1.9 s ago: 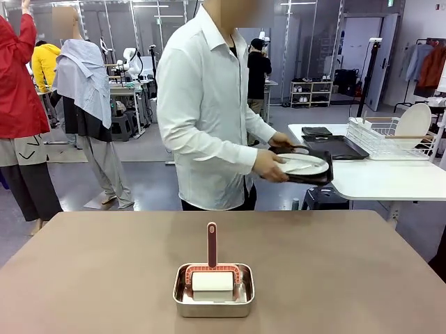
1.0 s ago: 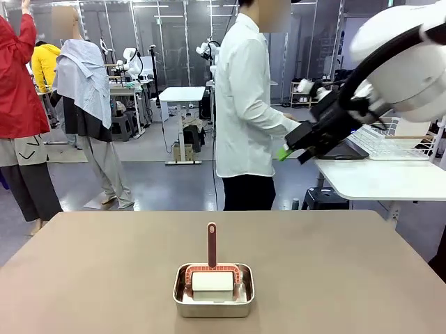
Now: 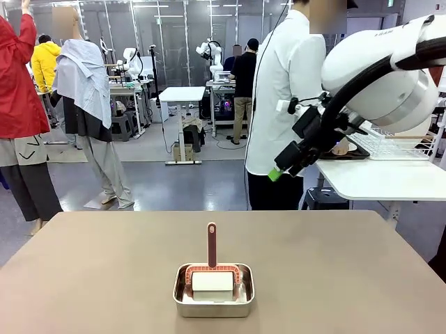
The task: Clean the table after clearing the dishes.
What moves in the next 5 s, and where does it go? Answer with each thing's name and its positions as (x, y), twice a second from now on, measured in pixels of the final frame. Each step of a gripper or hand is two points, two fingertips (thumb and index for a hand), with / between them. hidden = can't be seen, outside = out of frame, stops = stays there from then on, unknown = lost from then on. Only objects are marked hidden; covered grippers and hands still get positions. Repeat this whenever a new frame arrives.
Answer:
pink lint roller: (213, 266) (213, 266) (213, 266) (213, 266) (213, 266) (213, 266) (213, 266) (213, 266) (213, 260) (231, 229) (285, 235)
dark gray cloth: hidden hidden (318, 131) hidden hidden hidden hidden hidden hidden (330, 106) (330, 106)
human hand on the left: (348, 144)/(344, 153) (343, 144)/(338, 151) (329, 140)/(325, 147) (334, 139)/(332, 145) (337, 143)/(340, 148) (337, 142)/(334, 146) outside outside outside outside (328, 99)/(330, 105)
robot's right gripper: (289, 176)/(270, 178) (243, 180)/(240, 195) (216, 202)/(221, 215) (215, 218)/(221, 231) (214, 224)/(218, 238) (212, 235)/(215, 247) (213, 250)/(213, 250) (214, 248)/(215, 250) (214, 245)/(214, 248) (242, 207)/(240, 209) (302, 220)/(297, 218)

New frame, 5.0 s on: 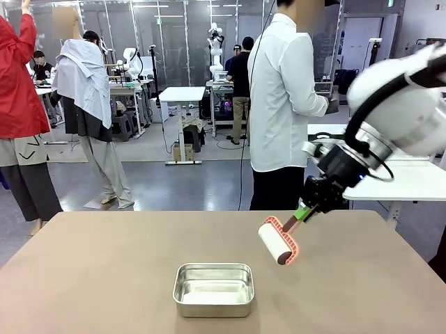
pink lint roller: (285, 235) (280, 232) (282, 234) (283, 238) (284, 242) (285, 247) (301, 249) (318, 247) (327, 245) (335, 242) (343, 246)
dark gray cloth: (330, 106) (329, 103) (318, 110) (316, 113) (319, 116) (323, 119) (330, 113) (334, 107) (334, 105) (334, 104) hidden
white utensil: hidden hidden (358, 99) (359, 116) (358, 119) (356, 123) stops
human hand on the left: (328, 99)/(330, 105) outside (358, 98)/(361, 103) (359, 108)/(360, 115) (347, 111)/(348, 119) (336, 113)/(335, 122) (331, 109)/(331, 118) (331, 105)/(331, 113) (332, 103)/(332, 111) stops
robot's right gripper: (302, 220)/(297, 218) (297, 225)/(293, 220) (300, 225)/(296, 221) (300, 230)/(295, 226) (294, 235)/(290, 232) (295, 240)/(291, 236) (318, 243)/(314, 238) (352, 247)/(349, 242) (381, 241)/(377, 236) (365, 233)/(362, 228) (344, 243)/(339, 238)

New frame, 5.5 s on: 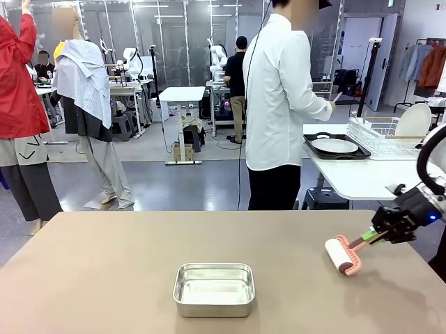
pink lint roller: (351, 251) (376, 239) (401, 228) (416, 221) (418, 221) (420, 222) (411, 220) (367, 208) (323, 196) (277, 208) (259, 219)
white plate: (334, 145) (334, 145) (334, 145) (334, 145) (334, 145) (335, 145) (335, 144) hidden hidden (340, 123) (341, 123)
white utensil: (336, 99) (346, 107) (357, 114) (363, 119) (364, 121) (364, 123) (364, 123) hidden hidden hidden hidden
human hand on the left: (334, 103)/(334, 108) (343, 106)/(342, 112) (352, 110)/(351, 116) (354, 119)/(355, 124) (346, 135)/(351, 136) (340, 148)/(347, 147) (340, 150)/(346, 151) outside outside outside outside
robot's right gripper: (368, 244)/(363, 240) (410, 242)/(405, 238) (431, 231)/(425, 228) (441, 208)/(435, 205) (444, 210)/(438, 208) (443, 209)/(437, 207) (444, 209)/(437, 206) (434, 203)/(428, 201) (353, 171)/(349, 173) (279, 188)/(278, 193) (265, 199)/(265, 205)

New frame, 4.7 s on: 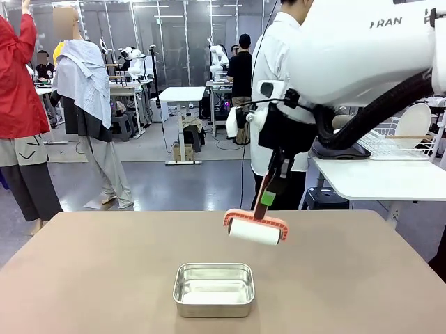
pink lint roller: (258, 219) (259, 219) (236, 231) (216, 245) (210, 259) (215, 268) stops
white plate: (340, 123) (341, 122) (364, 111) (386, 111) (400, 124) stops
human hand on the left: outside outside outside (382, 102)/(378, 111) outside outside outside (278, 169)/(284, 175) (292, 168)/(298, 173) (283, 172)/(289, 177) (254, 182)/(255, 186)
robot's right gripper: (265, 198)/(265, 203) (268, 198)/(268, 203) (253, 206)/(253, 211) (217, 226)/(217, 230) (210, 240)/(210, 245) (217, 251)/(217, 255) (218, 243)/(219, 258) (214, 239)/(215, 255) (214, 228)/(213, 247) stops

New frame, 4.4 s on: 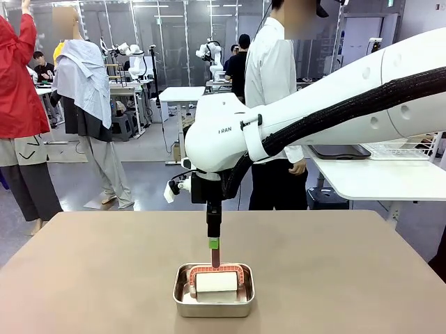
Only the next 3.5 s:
human hand on the left: (289, 170)/(296, 175) (260, 180)/(262, 184) (231, 189)/(228, 194) (186, 193)/(183, 198) (189, 191)/(186, 196) (199, 199)/(195, 204) (193, 206)/(189, 211) (180, 209)/(176, 214)
human hand on the right: outside outside (272, 170)/(275, 175) (266, 175)/(269, 181) (261, 193)/(263, 198) (271, 205)/(274, 209) (271, 210)/(275, 215) (260, 210)/(263, 216)
robot's right gripper: (214, 228)/(213, 247) (214, 228)/(213, 247) (218, 221)/(215, 239) (287, 185)/(274, 185) (404, 224)/(387, 204) outside outside/(442, 225) outside/(443, 224)

